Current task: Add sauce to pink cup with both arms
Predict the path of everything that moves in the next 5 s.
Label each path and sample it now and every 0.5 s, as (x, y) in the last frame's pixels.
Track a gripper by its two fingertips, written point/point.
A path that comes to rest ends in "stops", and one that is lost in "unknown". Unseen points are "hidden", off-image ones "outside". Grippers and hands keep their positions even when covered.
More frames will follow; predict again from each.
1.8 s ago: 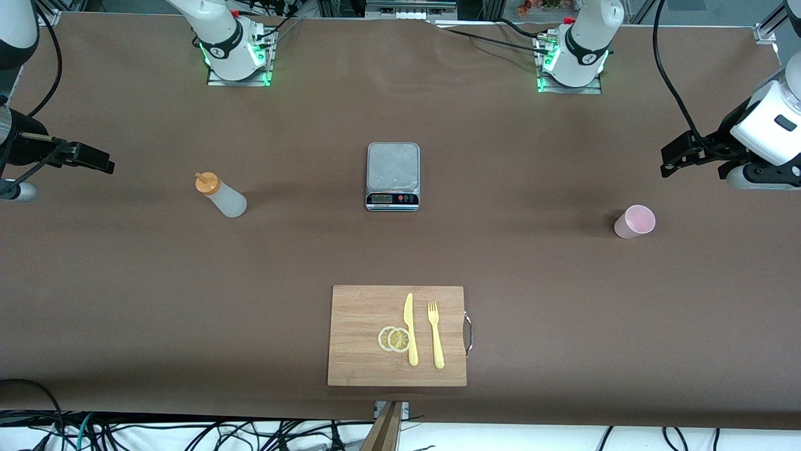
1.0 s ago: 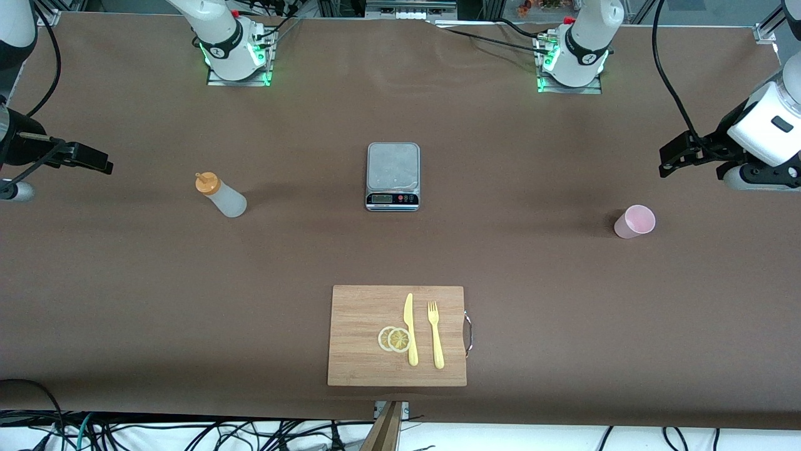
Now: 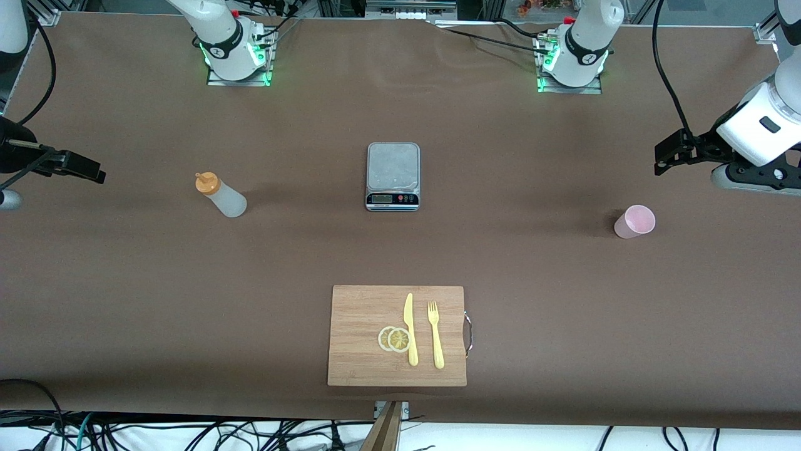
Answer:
robot's left gripper: (658, 170)/(710, 176) (658, 170)/(710, 174) (656, 172)/(708, 174) (654, 172)/(705, 174) (652, 172)/(702, 174) (652, 172)/(702, 174) (652, 172)/(702, 174) (652, 172)/(702, 174) (650, 172)/(700, 174) (627, 187)/(672, 189) (625, 198)/(665, 197)

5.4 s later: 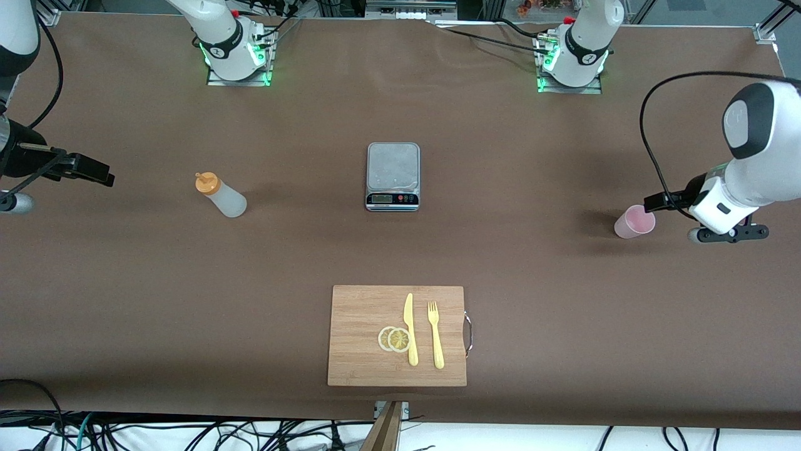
pink cup: (635, 222) (635, 222) (635, 222) (634, 221) (633, 219) (607, 219) (521, 197) (443, 167) (393, 149) (390, 156) (393, 162)
robot's left gripper: (646, 207)/(685, 205) (651, 217)/(688, 219) (637, 216)/(671, 217) (635, 216)/(665, 217) (642, 218)/(648, 218) (626, 221)/(628, 221) (535, 198)/(536, 199) (442, 159)/(443, 159) (402, 146)/(404, 146) (402, 152)/(403, 152) (404, 156)/(405, 156)

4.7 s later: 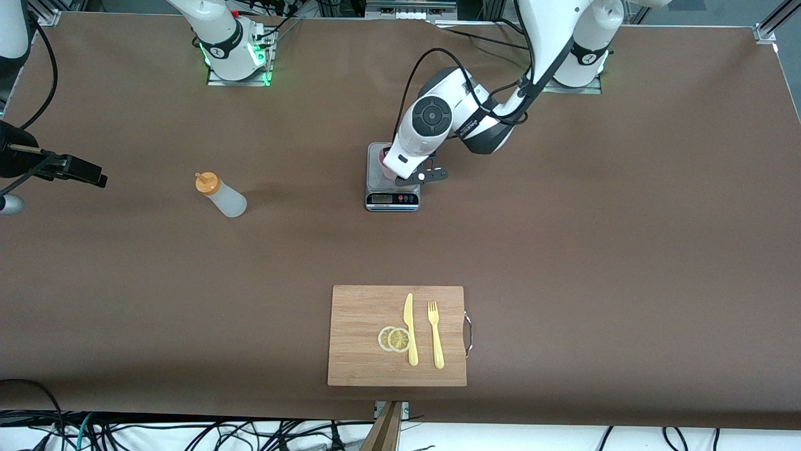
robot's left gripper: (404, 156)/(405, 156) (403, 157)/(406, 157) (390, 158)/(416, 154) (416, 161)/(453, 156) (503, 166)/(543, 161) (605, 164)/(649, 164) (647, 179)/(695, 184) (643, 183)/(690, 188) (636, 174)/(682, 177) stops
robot's right gripper: (55, 176)/(102, 182) (54, 176)/(101, 182) (53, 176)/(101, 183) (53, 176)/(101, 183) (53, 176)/(101, 183) (56, 177)/(103, 184) (65, 180)/(111, 186) (62, 178)/(108, 185) (64, 177)/(111, 182) (50, 185)/(95, 174) (68, 194)/(95, 166)

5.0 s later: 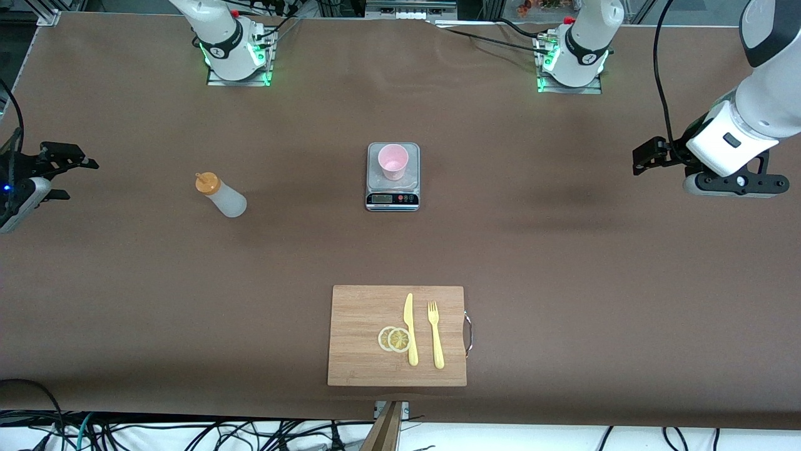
sauce bottle with orange cap: (222, 195) (222, 195) (222, 195) (222, 195) (222, 195) (222, 195) (222, 195) (222, 195) (224, 195) (224, 201) (220, 216)
robot's right gripper: (69, 194)/(95, 166) (106, 201)/(113, 167) (136, 204)/(136, 169) (161, 206)/(160, 172) (182, 207)/(182, 175) (204, 203)/(202, 171) (219, 207)/(219, 175) (231, 209)/(230, 178) (239, 210)/(238, 180) (243, 204)/(242, 192) (240, 221)/(239, 210)

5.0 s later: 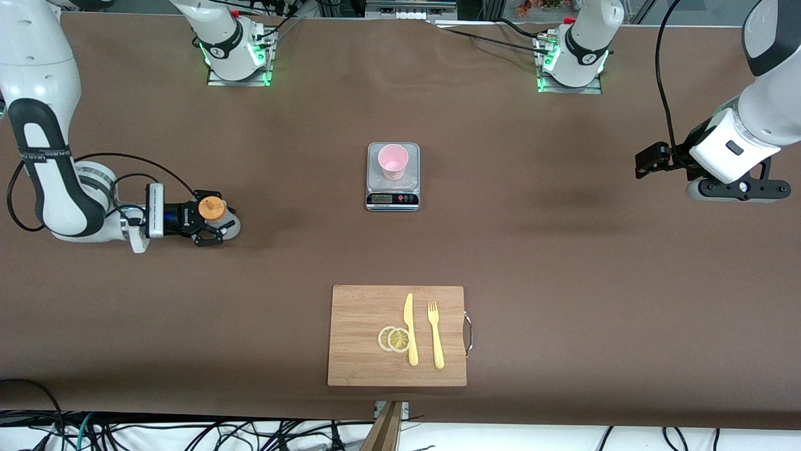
sauce bottle with orange cap: (220, 217) (243, 213) (266, 209) (289, 203) (314, 188) (329, 176) (335, 165) (341, 154) (342, 153) stops
robot's right gripper: (240, 222)/(240, 211) (255, 226)/(255, 215) (275, 224)/(276, 213) (299, 212)/(300, 201) (324, 195)/(325, 184) (334, 186)/(335, 176) (333, 174)/(334, 164) (337, 166)/(337, 156) stops

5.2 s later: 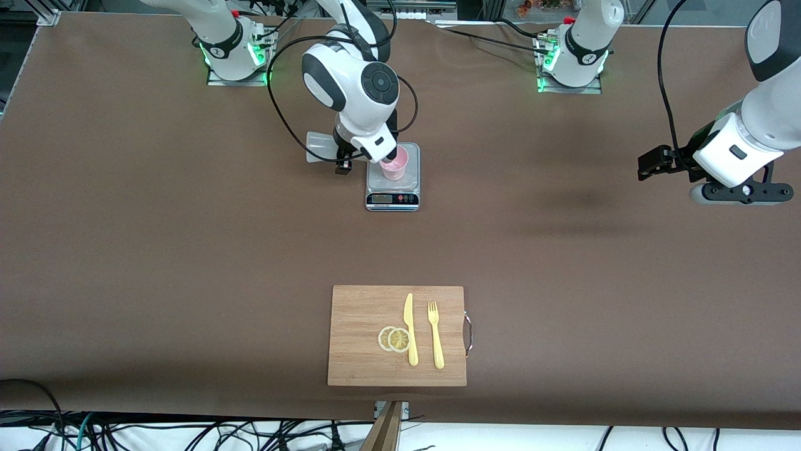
sauce bottle with orange cap: (347, 149) (347, 149) (348, 148) (349, 147) (348, 145) (347, 144) (347, 147) (344, 153) (324, 168) (285, 185) (239, 200)
robot's right gripper: (337, 160)/(338, 151) (337, 161)/(338, 151) (339, 159)/(339, 150) (340, 158)/(340, 149) (338, 159)/(338, 149) (340, 156)/(340, 146) (343, 158)/(343, 148) (341, 166)/(341, 156) (332, 176)/(331, 165) (302, 197)/(300, 186) (257, 210)/(255, 200)

